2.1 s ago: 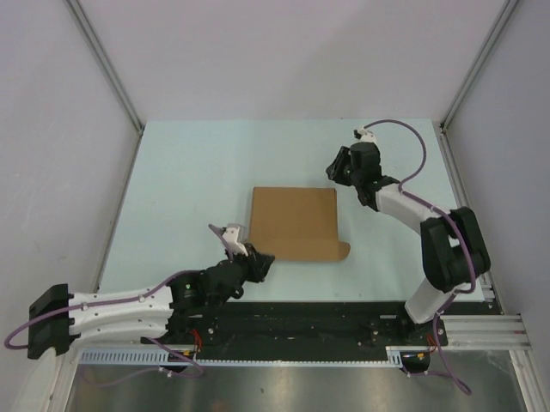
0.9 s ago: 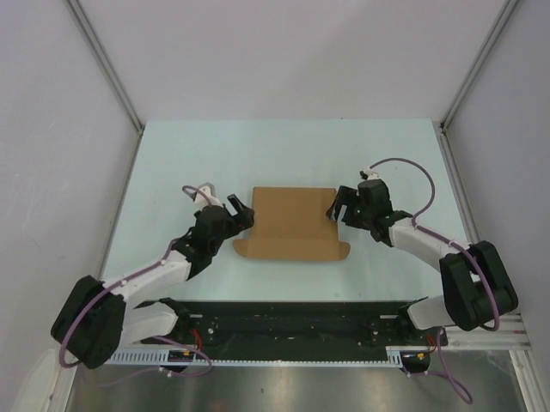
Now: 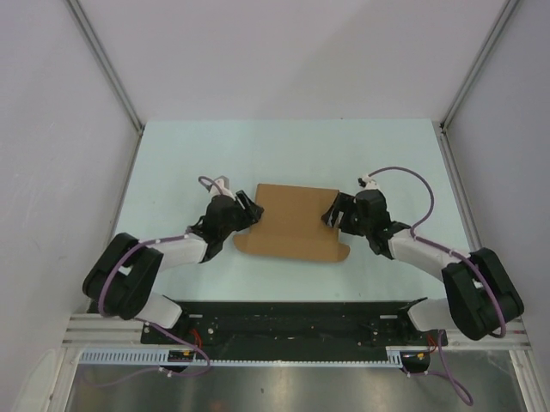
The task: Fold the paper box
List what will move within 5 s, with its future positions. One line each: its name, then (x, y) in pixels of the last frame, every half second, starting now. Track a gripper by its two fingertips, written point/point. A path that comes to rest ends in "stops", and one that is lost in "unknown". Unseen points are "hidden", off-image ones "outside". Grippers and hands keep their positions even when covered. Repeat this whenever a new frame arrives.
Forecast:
brown cardboard box: (296, 223) (296, 223) (294, 225) (286, 227) (287, 228) (286, 229) (286, 229) (286, 229) (286, 228) (294, 220) (327, 190)
robot's left gripper: (248, 213)/(261, 208) (248, 204)/(253, 203) (268, 267)/(268, 267) (264, 256)/(264, 256) (242, 252)/(242, 252) (227, 248)/(227, 248) (230, 252)/(231, 252) (239, 255)/(239, 255) (246, 252)/(246, 252) (240, 245)/(240, 244) (238, 247)/(239, 246)
robot's right gripper: (324, 216)/(343, 221) (340, 163)/(347, 166) (326, 186)/(330, 188) (335, 215)/(337, 216) (338, 195)/(343, 197) (284, 232)/(287, 231) (301, 203)/(309, 203) (317, 203)/(323, 203) (319, 208)/(324, 208) (320, 204)/(324, 204) (333, 211)/(338, 212)

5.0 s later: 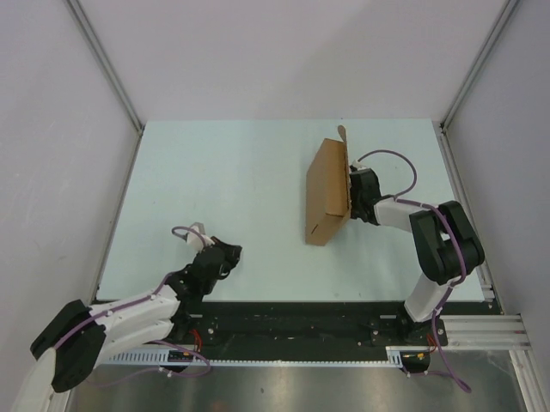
brown cardboard box: (327, 191) (304, 185) (302, 181) (313, 181) (325, 182) (329, 182) stops
robot's left gripper: (238, 247)/(238, 246) (262, 214)/(263, 213) (276, 201)/(277, 200) (281, 193)/(282, 192) (312, 183)/(314, 182) (314, 180)/(316, 179) (307, 178)/(309, 177) (277, 156)/(281, 153) (298, 146)/(305, 141) (307, 140)/(313, 136) (309, 161)/(314, 157)
robot's right gripper: (333, 211)/(338, 212) (334, 214)/(341, 215) (335, 215)/(343, 216) (351, 177)/(362, 182) (341, 183)/(354, 188) (349, 183)/(363, 189) (364, 175)/(381, 183) (377, 199)/(383, 202) (361, 221)/(362, 222) (350, 223)/(351, 224) (345, 220)/(347, 221)

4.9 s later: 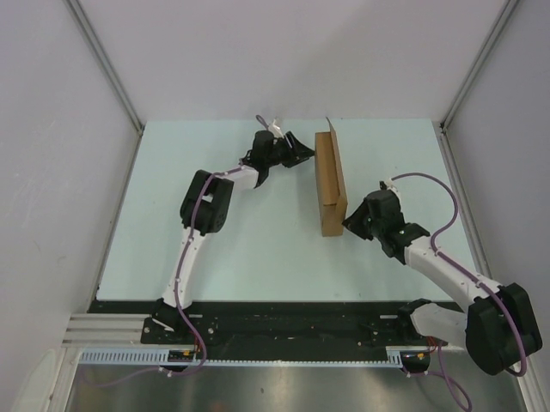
robot's left gripper: (310, 157)/(316, 153) (306, 159)/(312, 155) (306, 127)/(313, 122) (296, 146)/(304, 140) (306, 143)/(316, 136) (313, 148)/(322, 141) (308, 167)/(315, 160) (290, 170)/(300, 163) (287, 178)/(300, 171) (300, 157)/(317, 155) (312, 164)/(332, 166)
robot's right gripper: (344, 222)/(346, 223) (349, 217)/(351, 218) (355, 212)/(366, 220) (360, 207)/(373, 218) (345, 224)/(359, 234) (347, 222)/(361, 233) (354, 219)/(369, 230) (373, 196)/(389, 208) (373, 163)/(384, 175) (368, 157)/(379, 169) (364, 152)/(375, 163)

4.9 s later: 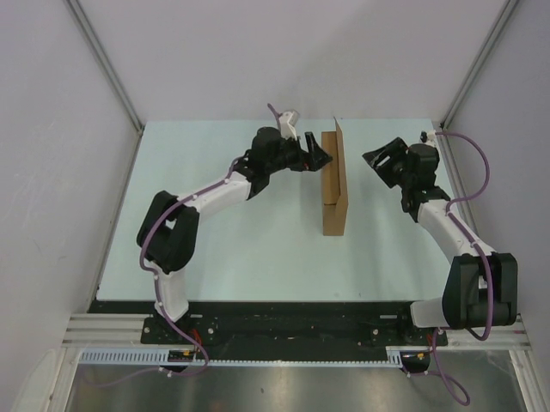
robot's left gripper: (312, 156)/(331, 157) (315, 165)/(334, 167) (318, 165)/(338, 168) (314, 170)/(331, 171) (311, 175)/(329, 174) (306, 177)/(325, 176) (291, 178)/(311, 177) (281, 176)/(301, 172) (299, 186)/(321, 183) stops
robot's right gripper: (366, 155)/(376, 166) (352, 147)/(363, 158) (343, 153)/(354, 162) (342, 157)/(353, 165) (341, 158)/(353, 167) (341, 159)/(354, 169) (343, 157)/(356, 167) (369, 159)/(376, 164) (354, 175)/(358, 178) (347, 177)/(352, 180) (354, 174)/(365, 180)

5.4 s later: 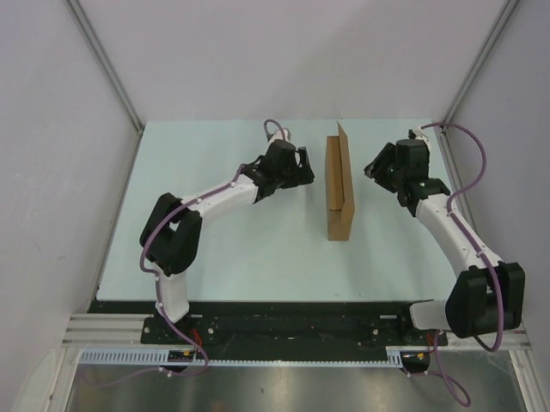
brown cardboard box: (339, 186) (339, 186) (339, 186) (335, 187) (329, 189) (322, 193) (313, 199) (309, 202) stops
robot's left gripper: (289, 179)/(312, 175) (284, 157)/(302, 150) (281, 172)/(298, 164) (268, 166)/(285, 157) (264, 175)/(281, 165) (246, 174)/(264, 163) (231, 192)/(248, 180) (227, 197)/(245, 184) (210, 186)/(227, 171) (215, 156)/(232, 143) (212, 151)/(230, 141)
robot's right gripper: (367, 168)/(379, 176) (378, 190)/(389, 197) (362, 180)/(369, 189) (350, 156)/(353, 162) (325, 164)/(328, 169) (313, 171)/(316, 176) (299, 184)/(302, 188) (296, 188)/(300, 194) (339, 149)/(350, 160) (354, 130)/(375, 141) (336, 188)/(363, 184)

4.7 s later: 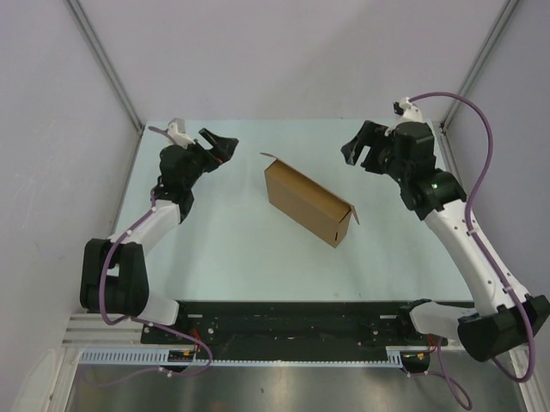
robot's left gripper: (218, 150)/(235, 140) (207, 150)/(227, 140) (204, 154)/(224, 143) (202, 154)/(222, 144) (202, 154)/(223, 144) (203, 155)/(223, 145) (204, 154)/(224, 144) (212, 151)/(233, 144) (224, 143)/(243, 150) (239, 151)/(252, 161) (253, 158)/(266, 173)
robot's right gripper: (345, 148)/(369, 154) (337, 207)/(362, 202) (350, 221)/(371, 216) (355, 212)/(364, 210) (351, 214)/(364, 211) (353, 213)/(363, 210) (359, 212)/(365, 210) (363, 211)/(363, 211) stops

